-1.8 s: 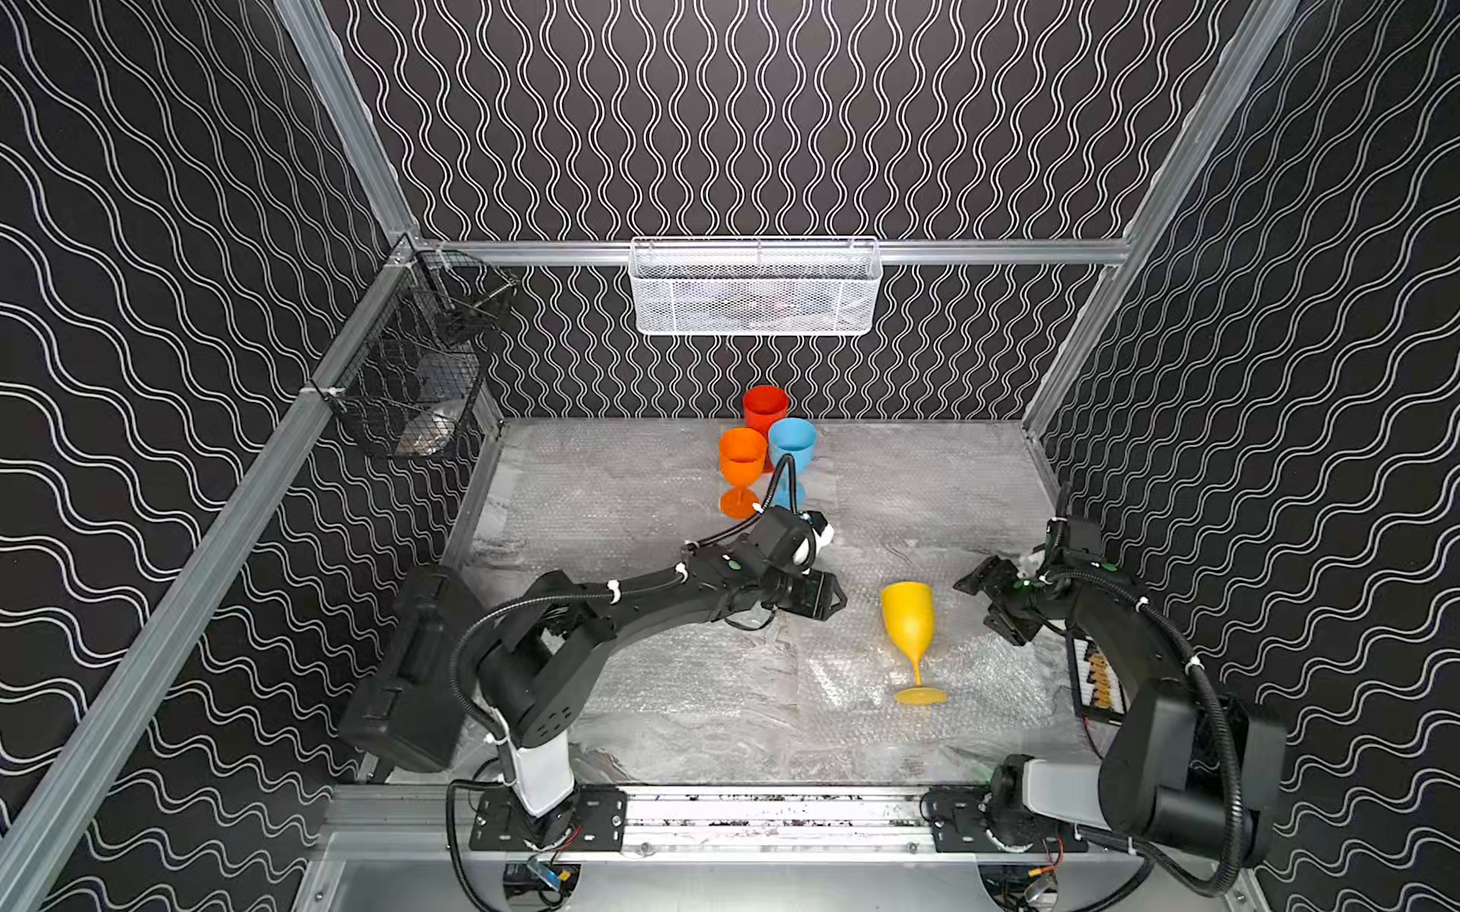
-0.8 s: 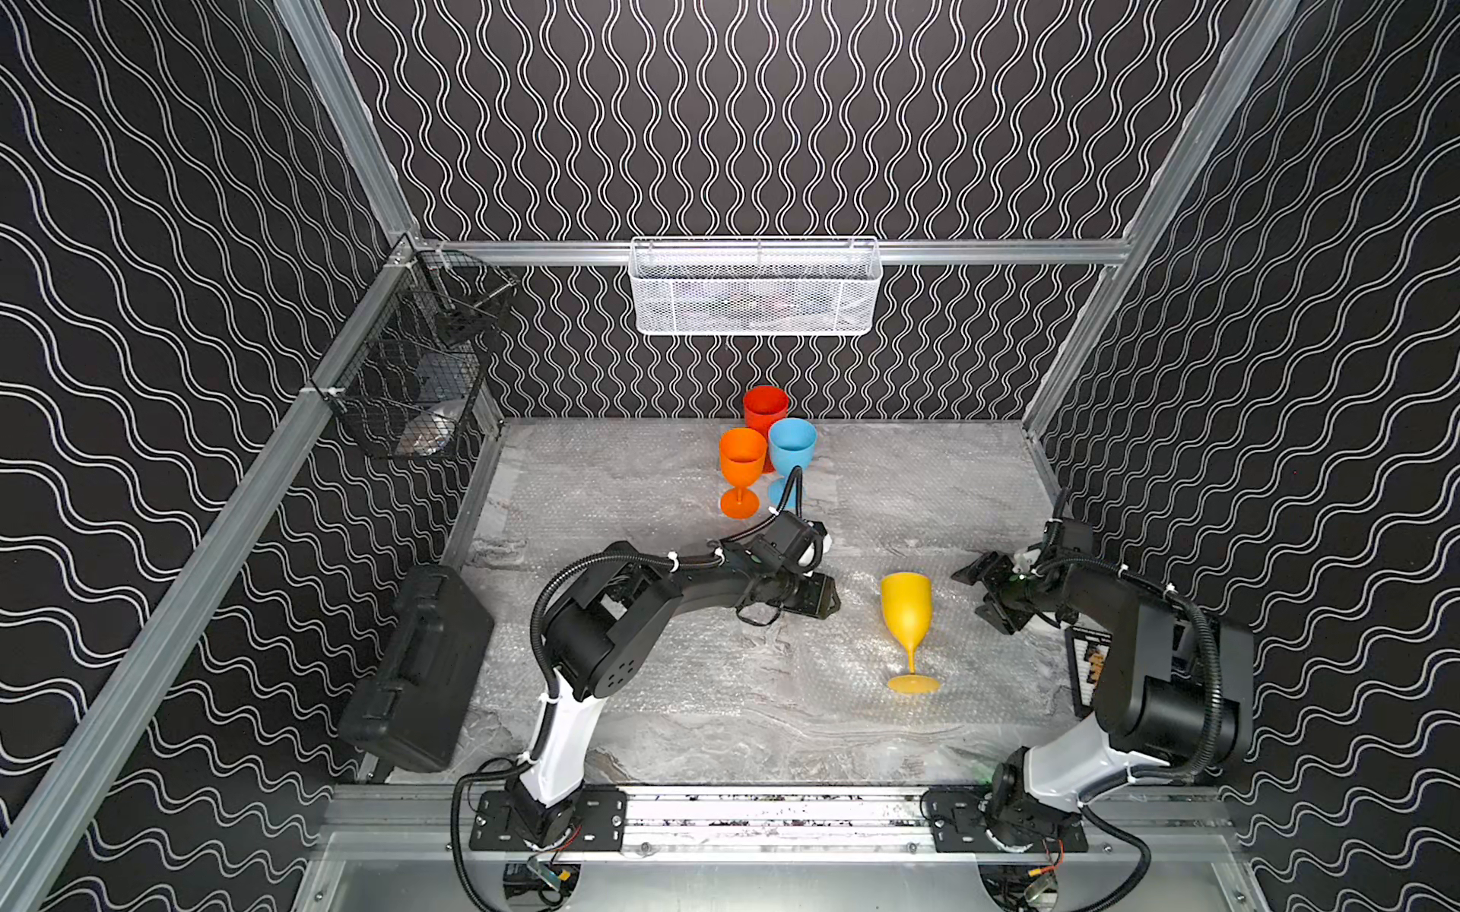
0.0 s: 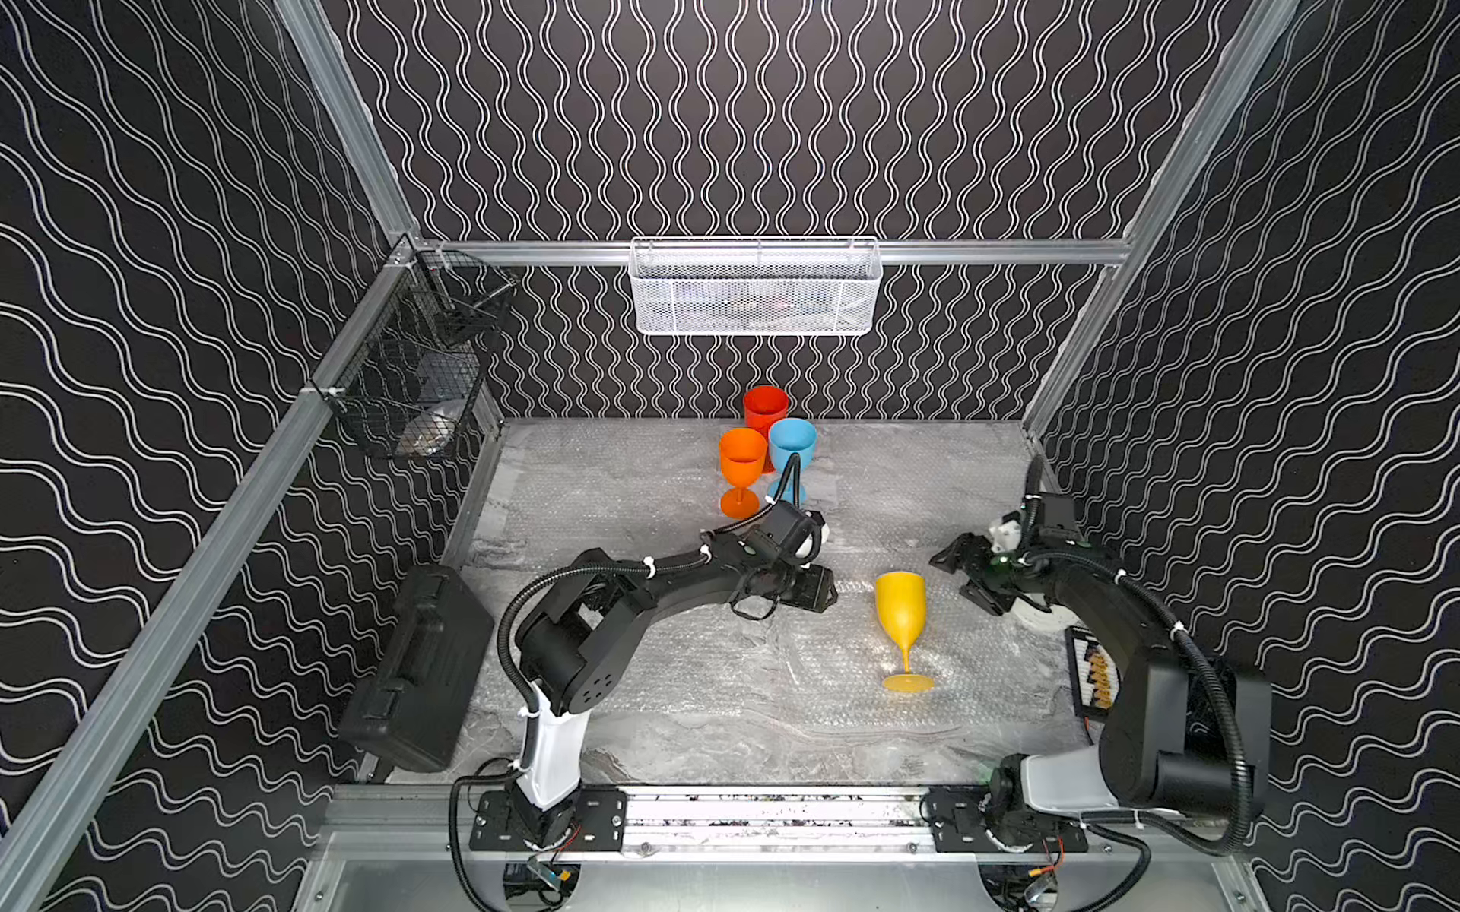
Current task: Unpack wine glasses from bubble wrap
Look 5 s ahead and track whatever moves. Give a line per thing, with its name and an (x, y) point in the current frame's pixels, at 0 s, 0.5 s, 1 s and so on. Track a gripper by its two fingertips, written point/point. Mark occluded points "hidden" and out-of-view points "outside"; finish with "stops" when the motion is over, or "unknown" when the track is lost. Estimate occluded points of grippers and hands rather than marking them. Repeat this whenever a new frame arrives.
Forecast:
yellow wine glass: (903, 625) (903, 625) (903, 625) (903, 625) (903, 624) (894, 618) (876, 608) (858, 597) (837, 578) (819, 562) (808, 557)
robot's left gripper: (813, 594)/(836, 599) (805, 600)/(829, 606) (799, 595)/(823, 602) (799, 590)/(822, 598) (803, 594)/(827, 602) (803, 596)/(827, 604) (810, 579)/(834, 587) (785, 532)/(808, 532) (758, 527)/(776, 520) stops
robot's right gripper: (932, 562)/(960, 590) (891, 588)/(934, 610) (882, 600)/(929, 617) (876, 616)/(923, 629) (871, 620)/(917, 631) (876, 616)/(915, 624) (876, 599)/(915, 606) (829, 589)/(864, 582) (805, 568)/(839, 554) (790, 558)/(823, 538) (774, 559)/(806, 532)

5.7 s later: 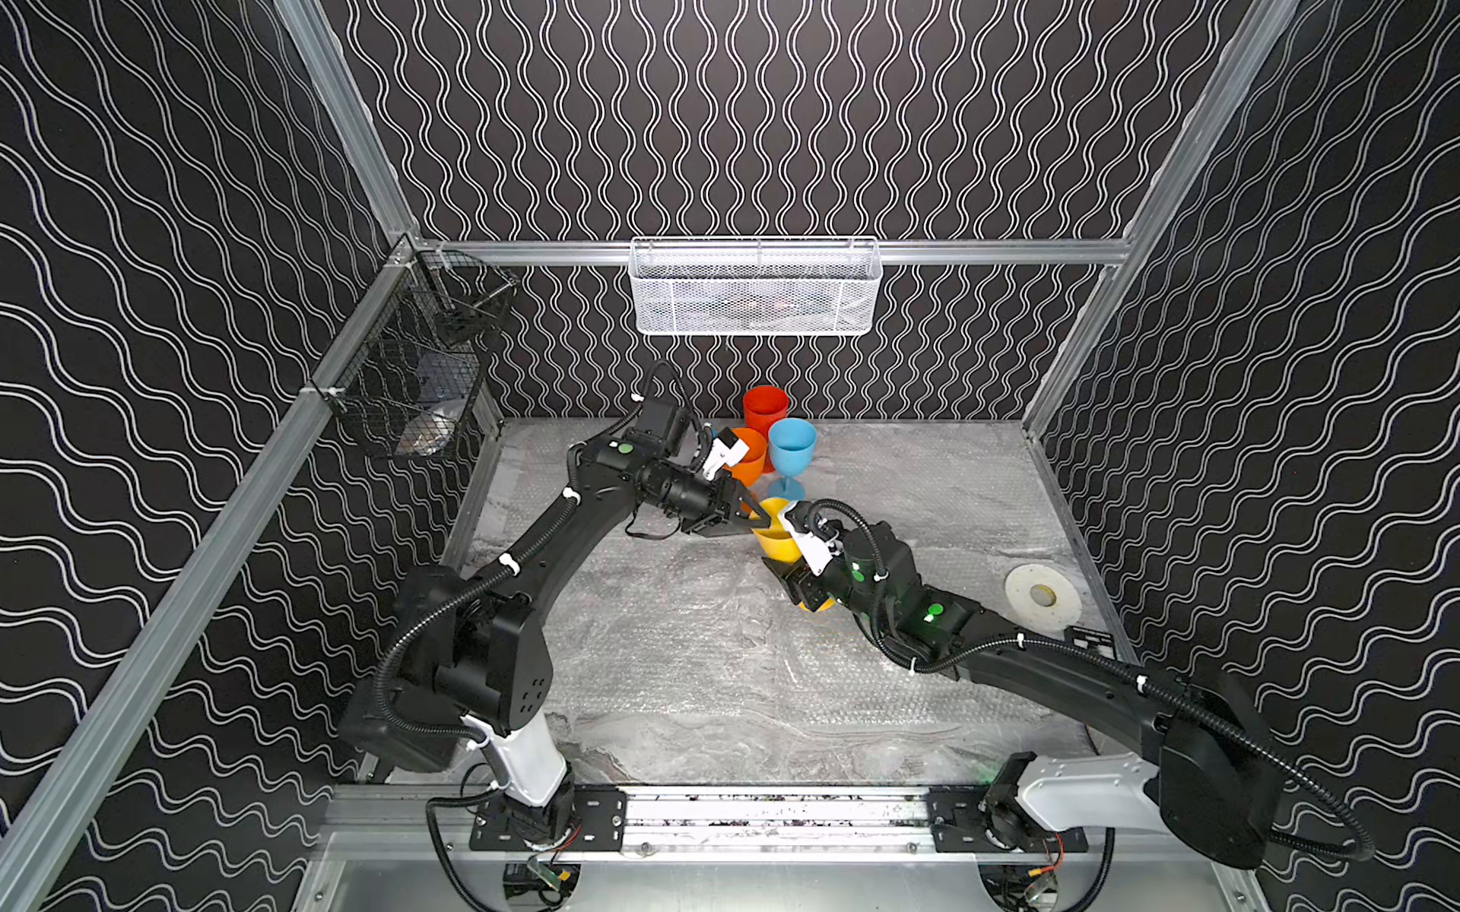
yellow wine glass: (792, 549) (789, 552) (787, 546) (784, 539) (778, 530) (767, 515) (759, 503) (765, 498) stops
robot's left gripper: (761, 528)/(771, 523) (757, 528)/(758, 528) (756, 528)/(757, 528) (754, 525)/(755, 525) (737, 509)/(738, 509) (708, 492)/(710, 493) (737, 482)/(738, 482) (744, 478)/(746, 478) (749, 482)/(750, 482) stops
robot's right gripper: (767, 557)/(800, 527) (765, 559)/(798, 528) (763, 561)/(798, 530) (772, 571)/(811, 542) (795, 580)/(838, 554) (829, 569)/(877, 557) (860, 554)/(904, 559) stops

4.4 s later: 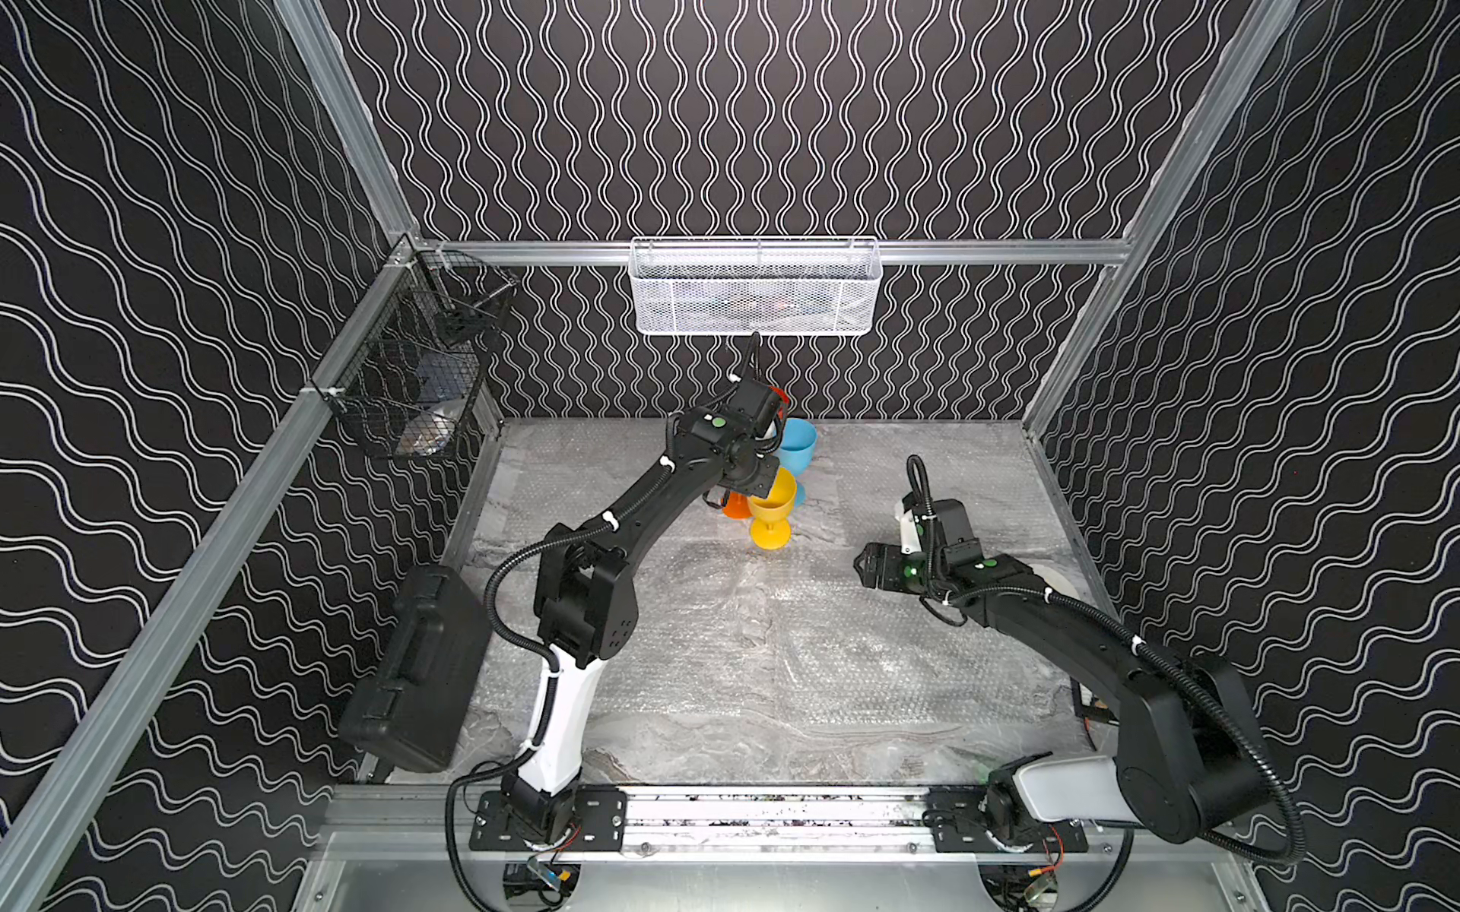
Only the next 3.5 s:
robot's left gripper: (751, 480)/(752, 481) (750, 476)/(756, 478) (747, 478)/(764, 484) (744, 465)/(770, 473) (695, 510)/(729, 517) (599, 546)/(658, 541) (559, 579)/(619, 574) (574, 567)/(630, 568)
robot's right gripper: (857, 563)/(900, 569) (858, 562)/(901, 568) (859, 562)/(902, 568) (858, 557)/(902, 563) (874, 529)/(924, 537) (941, 509)/(1000, 532) (971, 540)/(1027, 570) (970, 547)/(1026, 571)

